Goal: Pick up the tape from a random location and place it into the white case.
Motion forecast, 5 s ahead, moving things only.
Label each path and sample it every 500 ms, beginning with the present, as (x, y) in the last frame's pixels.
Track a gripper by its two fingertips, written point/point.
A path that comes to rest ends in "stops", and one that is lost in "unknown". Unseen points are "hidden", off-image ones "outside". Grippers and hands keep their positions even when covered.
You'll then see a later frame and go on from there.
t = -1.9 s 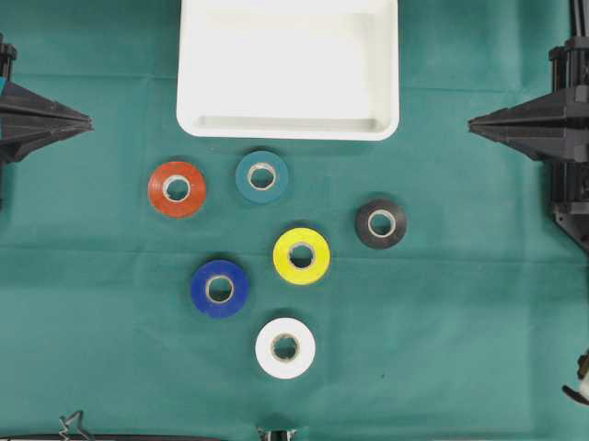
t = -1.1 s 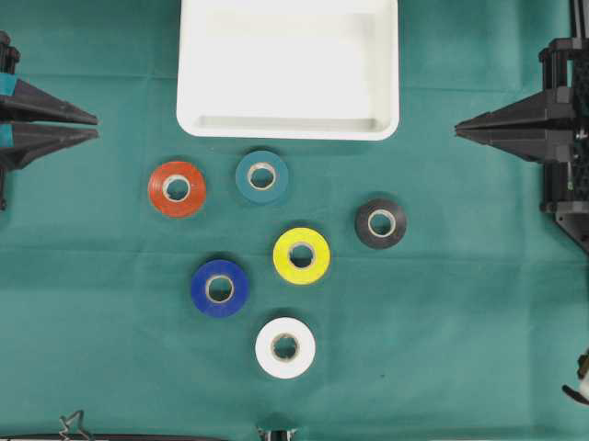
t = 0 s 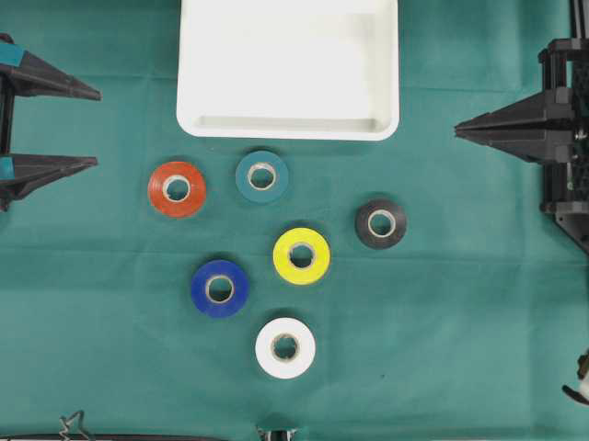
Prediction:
robot's left gripper: (104, 92)/(97, 175) (104, 92)/(97, 175) (104, 92)/(97, 175) (104, 92)/(97, 175) (153, 96)/(147, 178) (245, 101)/(241, 182) (267, 103)/(264, 184) (268, 123)/(267, 197) (265, 131)/(264, 202) (264, 131)/(263, 203) (267, 141)/(267, 209)
robot's right gripper: (462, 137)/(462, 131) (463, 137)/(462, 132) (464, 176)/(460, 94) (462, 177)/(458, 95) (459, 178)/(455, 97) (458, 178)/(454, 98) (456, 179)/(452, 99) (456, 180)/(452, 101) stops

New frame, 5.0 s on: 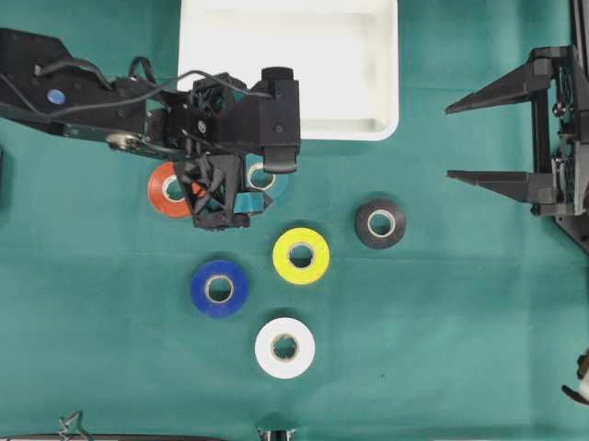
teal tape roll: (261, 176) (261, 176) (261, 176) (261, 176) (261, 174) (258, 174) (246, 150) (241, 129) (254, 118) (267, 107) (280, 58)
robot's left gripper: (267, 142)/(267, 209) (268, 162)/(269, 224) (262, 169)/(264, 226) (260, 185)/(261, 205) (257, 189)/(258, 202) (258, 190)/(258, 203) (256, 166)/(256, 182) (239, 147)/(238, 165) (238, 147)/(237, 165) (250, 148)/(249, 165) (281, 62)/(283, 79)

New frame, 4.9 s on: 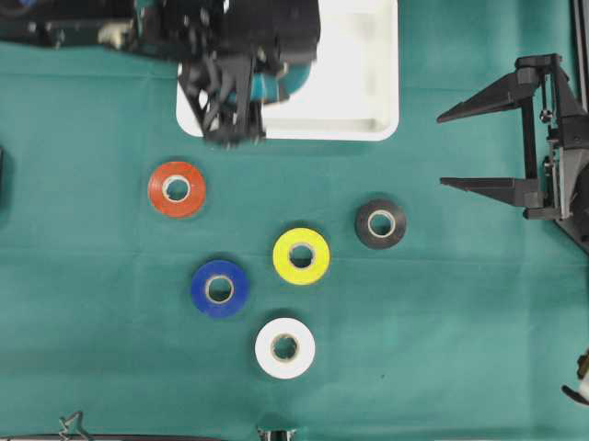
teal tape roll: (279, 62) (288, 29) (295, 9) (301, 9) (306, 8) (295, 30) (280, 58) (276, 68) stops
robot's left gripper: (282, 81)/(283, 98) (270, 6)/(273, 23) (317, 15)/(319, 32) (315, 16)/(317, 32) (313, 17)/(315, 34) (297, 48)/(299, 62) (282, 70)/(284, 83) (284, 77)/(285, 90) (284, 77)/(285, 89) (281, 56)/(288, 113) (283, 52)/(290, 110)

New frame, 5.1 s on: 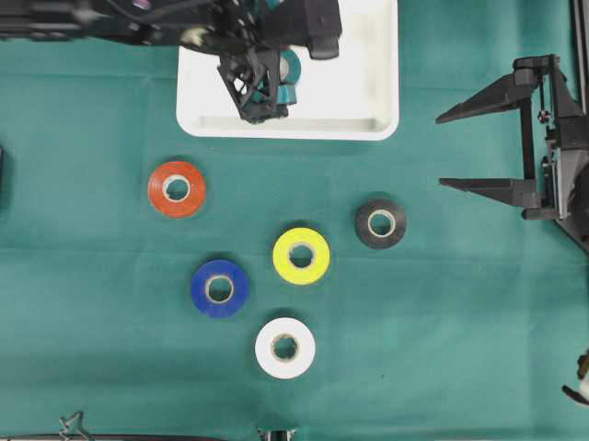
robot's left gripper: (287, 44)/(294, 105) (290, 22)/(296, 92) (307, 110)/(299, 182) (287, 115)/(279, 186) (218, 94)/(210, 172) (131, 85)/(126, 166) (116, 104)/(111, 179) stops
robot's right gripper: (443, 187)/(440, 113) (443, 187)/(439, 113) (443, 187)/(439, 113) (444, 188)/(440, 113) (448, 187)/(444, 111) (448, 186)/(444, 111) (449, 190)/(445, 118) (448, 193)/(444, 121) (453, 217)/(444, 145) (438, 218)/(428, 147) (399, 223)/(389, 152)

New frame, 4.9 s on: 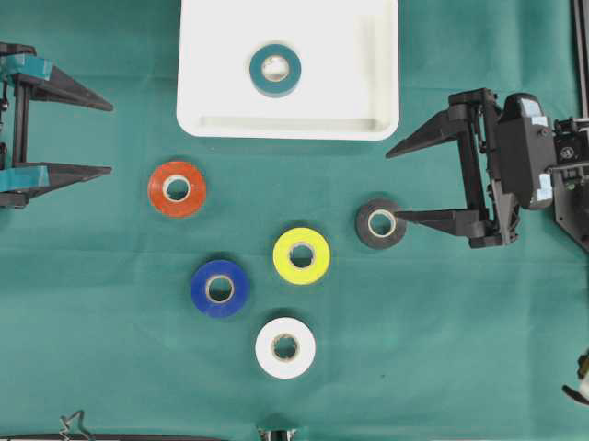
black tape roll: (380, 223) (380, 223) (380, 223) (380, 223) (380, 223) (380, 223) (380, 223) (380, 222) (379, 221) (383, 215) (395, 206)
robot's right gripper: (399, 223)/(389, 152) (404, 220)/(397, 150) (409, 217)/(405, 149) (406, 217)/(402, 151) (406, 217)/(402, 150) (400, 219)/(398, 154) (378, 231)/(377, 172) (372, 234)/(372, 178) (373, 218)/(373, 188) (373, 212)/(373, 195) (380, 201)/(380, 183)

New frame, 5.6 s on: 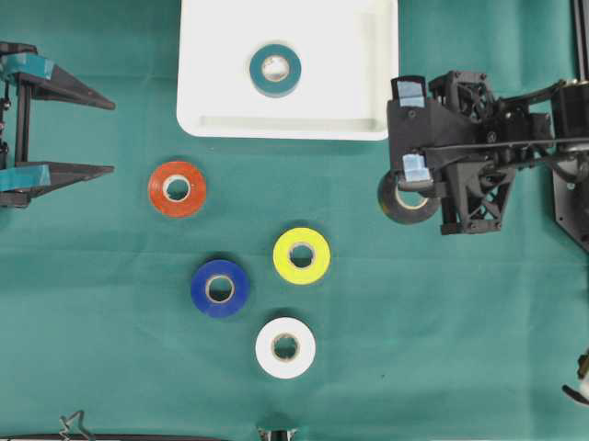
black tape roll: (408, 195) (413, 192) (414, 191) (414, 184) (419, 121) (440, 48) (454, 31) (445, 26) (417, 17) (384, 8) (357, 0)
robot's right gripper: (408, 182)/(408, 161) (415, 178)/(415, 157) (415, 178)/(415, 157) (414, 175)/(415, 154) (415, 113)/(419, 92) (442, 26)/(451, 7) (456, 14)/outside (449, 11)/outside outside outside outside

